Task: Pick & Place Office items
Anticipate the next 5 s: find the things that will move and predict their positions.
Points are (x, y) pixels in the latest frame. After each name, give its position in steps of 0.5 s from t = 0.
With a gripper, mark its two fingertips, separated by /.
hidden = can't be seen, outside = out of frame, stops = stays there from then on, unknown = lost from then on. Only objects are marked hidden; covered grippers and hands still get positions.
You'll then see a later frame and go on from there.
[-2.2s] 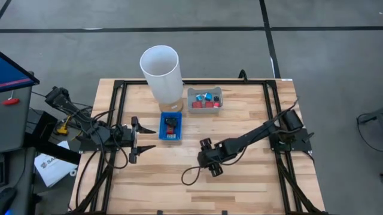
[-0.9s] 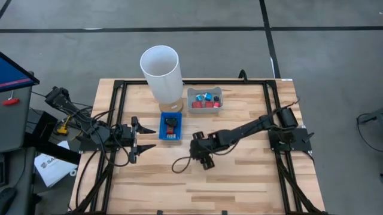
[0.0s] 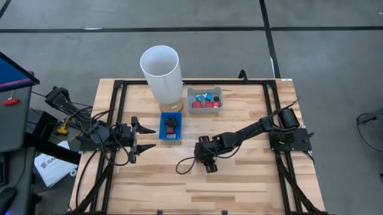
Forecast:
small red stapler: hidden (189, 168) (178, 162) (167, 156) (160, 153) (161, 152) (161, 145) (162, 142) (162, 139) (163, 137) (163, 136)
robot's left gripper: (156, 132)/(156, 144) (156, 133)/(156, 146) (156, 138)/(155, 150) (159, 144)/(158, 156) (162, 145)/(161, 154) (161, 148)/(161, 152) (159, 142)/(159, 146) (154, 140)/(154, 143) (157, 141)/(157, 144) (162, 130)/(162, 133) (164, 128)/(164, 133)
robot's right gripper: (202, 164)/(200, 157) (190, 171)/(189, 165) (170, 164)/(169, 158) (163, 156)/(162, 150) (163, 156)/(162, 151) (163, 156)/(161, 151) (161, 153)/(161, 145) (176, 156)/(176, 148) (183, 167)/(186, 158) (188, 170)/(192, 161) (189, 168)/(194, 159)

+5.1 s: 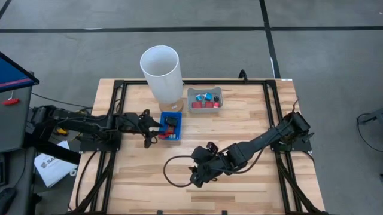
robot's left gripper: (164, 127)/(164, 132) (159, 126)/(159, 132) (155, 121)/(155, 128) (150, 122)/(150, 128) (154, 127)/(154, 132) (153, 136)/(155, 139) (153, 125)/(155, 129) (160, 133)/(159, 138) (156, 135)/(155, 140) (155, 130)/(155, 135) (156, 131)/(156, 136)
robot's right gripper: (189, 168)/(194, 159) (200, 152)/(206, 144) (222, 133)/(229, 126) (228, 129)/(235, 123) (237, 127)/(244, 122) (245, 126)/(251, 118) (249, 129)/(252, 120) (248, 126)/(251, 118) (246, 125)/(250, 119) (249, 126)/(252, 119) (242, 137)/(243, 127)

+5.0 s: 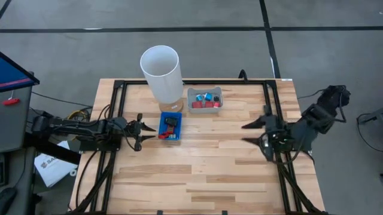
robot's right gripper: (242, 137)/(243, 127) (224, 150)/(221, 141) (240, 142)/(237, 135) (243, 140)/(241, 132) stops

